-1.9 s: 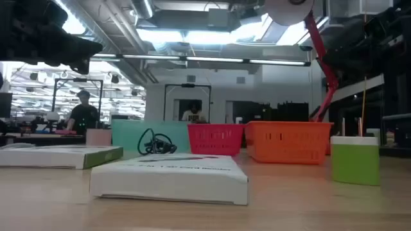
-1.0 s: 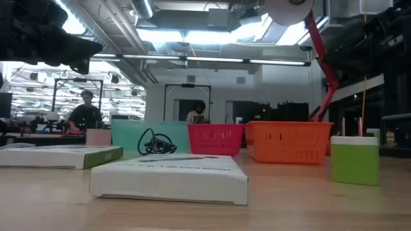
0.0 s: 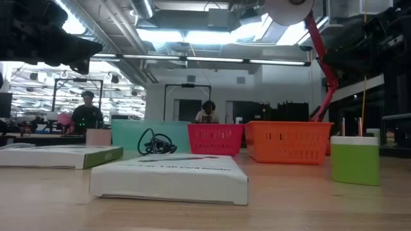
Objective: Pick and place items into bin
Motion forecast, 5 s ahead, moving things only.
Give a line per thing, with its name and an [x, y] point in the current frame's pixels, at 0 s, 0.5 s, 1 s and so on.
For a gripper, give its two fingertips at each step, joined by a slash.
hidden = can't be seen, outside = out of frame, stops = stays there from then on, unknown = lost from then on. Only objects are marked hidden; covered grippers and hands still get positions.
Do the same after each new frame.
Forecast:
robot's right gripper: [322, 60]/[322, 60] [322, 60]/[322, 60] [322, 60]/[322, 60] [322, 60]/[322, 60] [322, 60]/[322, 60] [322, 60]/[322, 60] [322, 60]/[322, 60] [322, 60]/[322, 60] [322, 60]/[322, 60] [322, 60]/[322, 60] [322, 48]/[322, 48]

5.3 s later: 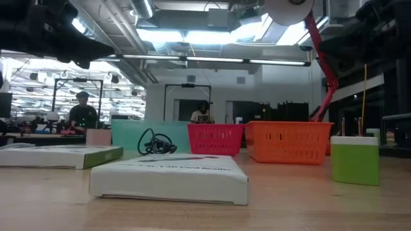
robot's left gripper: [114, 52]/[113, 52] [125, 65]/[125, 65] [124, 61]/[124, 60] [112, 72]/[112, 72] [90, 92]/[90, 92] [85, 99]/[86, 98] [85, 126]/[87, 130] [90, 136]/[94, 139] [97, 131]/[101, 134] [97, 134]/[102, 138] [102, 138]/[105, 141]
robot's right gripper: [316, 48]/[316, 48] [300, 48]/[300, 48] [295, 56]/[295, 56] [295, 61]/[295, 61] [295, 61]/[295, 61] [296, 66]/[296, 66] stops

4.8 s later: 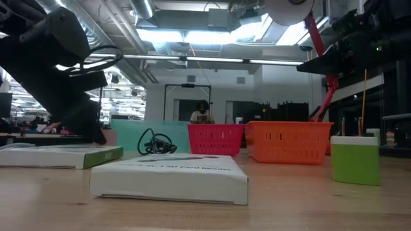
pale pink charger block: [105, 141] [110, 140] [105, 124] [120, 84] [135, 43] [162, 50] [187, 59] [194, 55] [195, 52] stops
robot's left gripper: [98, 138]/[103, 142] [104, 139]/[106, 142] [100, 122]/[101, 123] [116, 80]/[115, 78] [133, 40]/[131, 37] [157, 56]/[156, 53] [184, 65]/[184, 63] [188, 61]/[188, 58] [190, 57]/[189, 54] stops
robot's right gripper: [296, 69]/[296, 69] [296, 69]/[296, 69] [296, 69]/[296, 69] [296, 68]/[296, 68] [295, 55]/[295, 55] [295, 53]/[294, 54] [295, 35]/[288, 41] [258, 36]/[253, 41] [213, 35]/[212, 39] [192, 45]/[193, 48] [194, 38]/[195, 41]

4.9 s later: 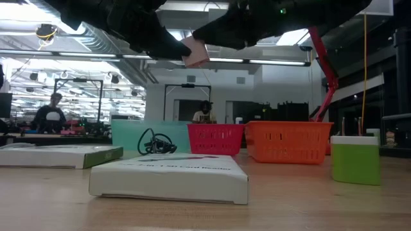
pale pink charger block: [195, 51] [195, 51] [195, 49] [195, 49] [199, 47] [210, 44] [221, 50] [239, 68] [256, 85] [267, 101] [273, 117]
robot's left gripper: [190, 56]/[188, 54] [190, 55]/[188, 53] [190, 54]/[189, 51] [191, 56]/[188, 52] [174, 47]/[168, 44] [152, 45]/[151, 44] [142, 39]/[142, 39] [146, 42]/[146, 42] [149, 44]/[148, 44] [150, 41]/[150, 41] [151, 38]/[151, 38]
robot's right gripper: [194, 36]/[195, 39] [196, 45]/[197, 49] [196, 42]/[196, 46] [196, 43]/[196, 45] [200, 44]/[200, 46] [214, 40]/[214, 43] [220, 43]/[220, 46] [236, 56]/[236, 59] [259, 73]/[260, 77] [274, 104]/[277, 107] [275, 122]/[278, 125]

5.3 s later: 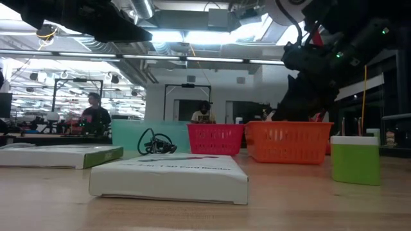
pale pink charger block: [277, 127] [275, 138] [275, 145] stops
coiled magenta cable: hidden hidden hidden hidden hidden hidden hidden hidden [403, 172] [399, 157] [396, 91]
green and white wall charger: [355, 159] [355, 159] [355, 159] [355, 159] [355, 159] [355, 159] [355, 159] [355, 159] [355, 159] [346, 159] [336, 158]
robot's right gripper: [274, 122]/[278, 125] [269, 104]/[272, 108] [280, 76]/[278, 79] [313, 78]/[309, 79] [372, 89]/[367, 89] outside/[397, 115] outside outside outside outside outside

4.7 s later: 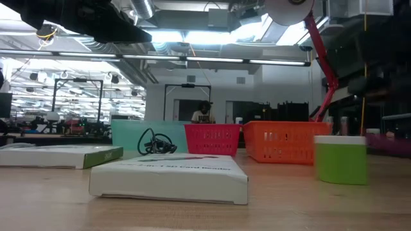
coiled magenta cable: [396, 146] [390, 64] [361, 30] [324, 27] [291, 27] [265, 33] [240, 44] [222, 66] [224, 81] [225, 93] [219, 104]
robot's left gripper: [151, 39]/[150, 39] [151, 39]/[150, 39] [150, 35]/[149, 35] [148, 32]/[148, 32] [147, 16]/[147, 16] [142, 9]/[142, 9] [148, 17]/[148, 17] stops
robot's right gripper: outside outside [381, 46]/[381, 46] [322, 30]/[322, 30] [271, 14]/[271, 14] [249, 27]/[249, 27] [235, 54]/[235, 54] [220, 70]/[220, 70] [225, 85]/[225, 85] [222, 94]/[222, 94] [215, 107]/[215, 107]

